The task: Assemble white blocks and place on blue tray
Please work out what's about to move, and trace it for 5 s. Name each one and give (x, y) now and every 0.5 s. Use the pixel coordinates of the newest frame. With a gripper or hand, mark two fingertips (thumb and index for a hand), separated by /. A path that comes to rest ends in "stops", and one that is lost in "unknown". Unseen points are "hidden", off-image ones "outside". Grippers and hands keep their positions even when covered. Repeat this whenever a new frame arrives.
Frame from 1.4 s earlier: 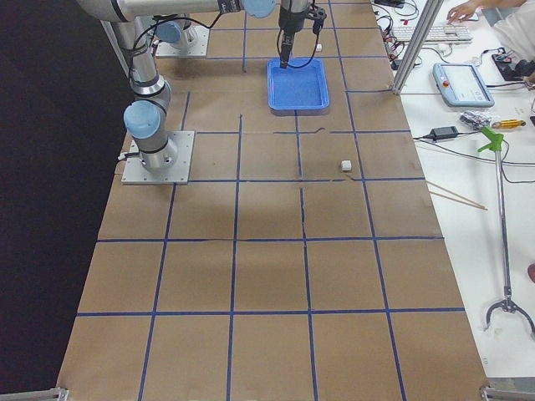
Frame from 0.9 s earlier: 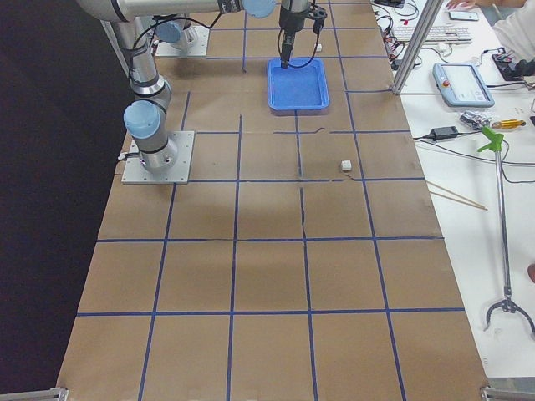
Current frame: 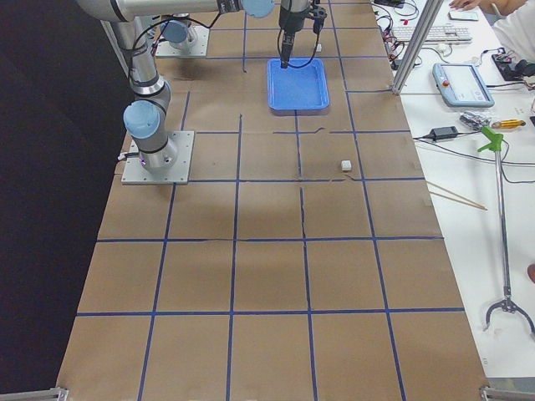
white block: (318, 48) hidden hidden hidden hidden hidden hidden hidden (293, 81) stops
right gripper (near arm): (283, 68)/(285, 58) (290, 76)/(300, 72) (297, 84)/(316, 87) (304, 93)/(331, 101) (319, 109)/(348, 114) (335, 126)/(364, 125) (337, 138)/(363, 137) (337, 150)/(360, 149) (337, 161)/(357, 161) (339, 165)/(354, 165) (341, 166)/(352, 166)
left gripper (far arm): outside outside outside outside outside (298, 68)/(306, 64) (294, 73)/(304, 69) (290, 78)/(302, 75) (285, 82)/(301, 81) (283, 60)/(300, 57) (281, 32)/(301, 26)

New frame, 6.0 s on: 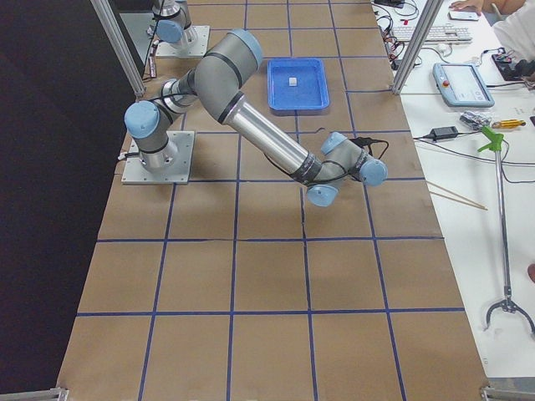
right gripper (near arm): (344, 162)/(354, 162) (338, 143)/(347, 143) (331, 123)/(341, 123) (316, 104)/(325, 104) (300, 86)/(308, 86) (295, 83)/(303, 83) (291, 82)/(300, 82) stops
human hand: (462, 10)/(452, 8) (468, 14)/(457, 14) (473, 18)/(462, 19) stops

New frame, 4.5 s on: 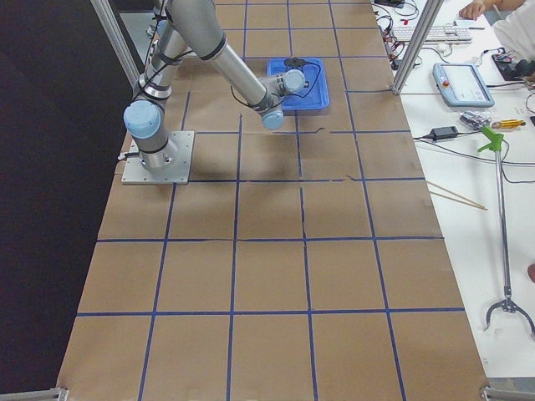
right gripper (near arm): (288, 80)/(297, 80) (288, 79)/(297, 79) (288, 79)/(297, 79) (288, 79)/(297, 79) (288, 80)/(297, 80) (288, 81)/(297, 81) (288, 82)/(297, 82) (287, 82)/(298, 82) (287, 81)/(300, 82) (287, 79)/(304, 81) (289, 78)/(308, 82)

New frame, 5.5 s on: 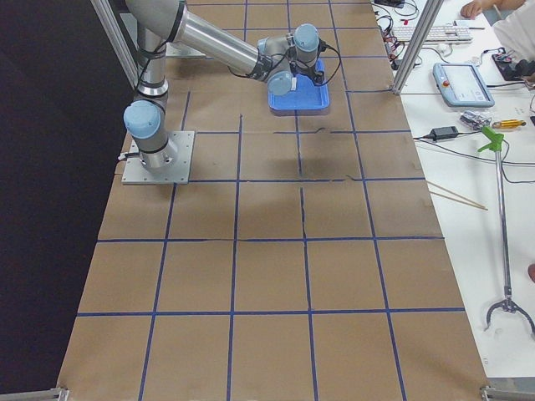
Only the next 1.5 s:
right gripper (near arm): (292, 76)/(312, 84) (293, 76)/(307, 78) (293, 76)/(303, 73) (294, 76)/(299, 67)

